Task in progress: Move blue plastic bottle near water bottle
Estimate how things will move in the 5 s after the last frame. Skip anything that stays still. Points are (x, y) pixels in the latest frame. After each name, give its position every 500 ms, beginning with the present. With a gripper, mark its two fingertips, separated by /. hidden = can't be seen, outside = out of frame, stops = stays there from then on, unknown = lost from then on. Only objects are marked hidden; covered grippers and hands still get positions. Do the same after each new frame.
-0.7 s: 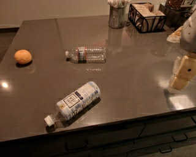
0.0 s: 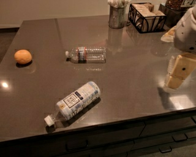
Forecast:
blue-labelled plastic tea bottle: (75, 103) (75, 103) (75, 103) (75, 103) (75, 103) (75, 103) (74, 103) (79, 92) (84, 80) (88, 71) (91, 68)
robot gripper: (168, 90)/(162, 39) (149, 96)/(136, 47) (130, 102)/(111, 54) (115, 107)/(91, 62) (109, 112)/(82, 69) (102, 114)/(78, 77) (94, 108)/(82, 87) (98, 97)/(89, 78) (101, 87)/(95, 70) (104, 79)/(101, 63) (106, 76)/(103, 61)

